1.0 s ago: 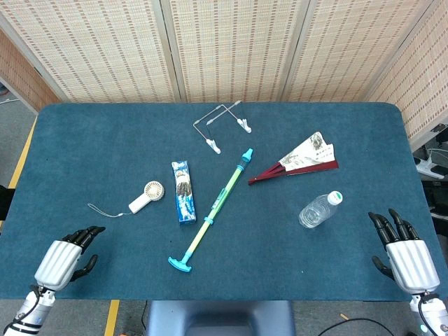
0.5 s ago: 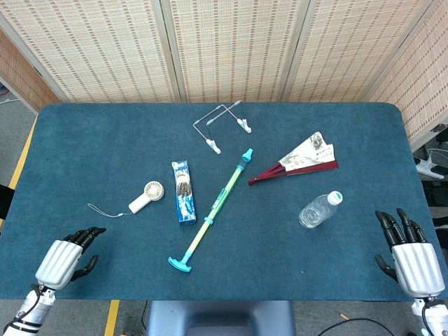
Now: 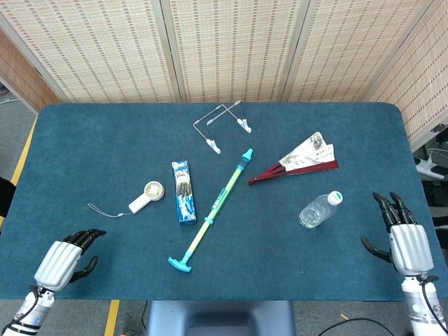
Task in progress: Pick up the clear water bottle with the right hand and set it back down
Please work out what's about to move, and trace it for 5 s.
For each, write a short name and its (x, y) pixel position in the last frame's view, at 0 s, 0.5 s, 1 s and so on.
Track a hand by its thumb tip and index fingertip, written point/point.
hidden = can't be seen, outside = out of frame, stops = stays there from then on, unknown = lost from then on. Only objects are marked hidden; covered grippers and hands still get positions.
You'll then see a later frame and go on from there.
clear water bottle: (319, 210) (319, 210) (319, 210) (318, 211) (309, 220) (321, 211) (317, 214) (313, 215) (323, 207) (326, 207) (315, 217)
right hand: (362, 238)/(373, 193) (333, 230)/(340, 192) (316, 225)/(321, 190) (307, 218)/(308, 202) (296, 230)/(296, 211) (318, 221)/(313, 199) (307, 224)/(305, 205) (301, 224)/(301, 206) (309, 215)/(311, 198) (324, 218)/(318, 194) (303, 226)/(304, 208)

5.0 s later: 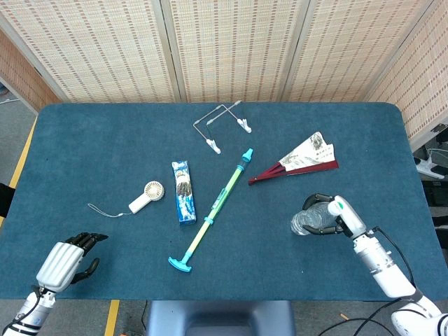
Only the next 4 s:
clear water bottle: (315, 217) (309, 217) (312, 213) (311, 214) (311, 214) (315, 213) (321, 212) (327, 213) (328, 212)
right hand: (303, 226)/(304, 208) (296, 227)/(297, 209) (300, 222)/(301, 204) (298, 223)/(298, 204) (298, 222)/(299, 205) (304, 220)/(305, 204) (312, 220)/(311, 192) (325, 221)/(331, 175) (343, 228)/(349, 178)

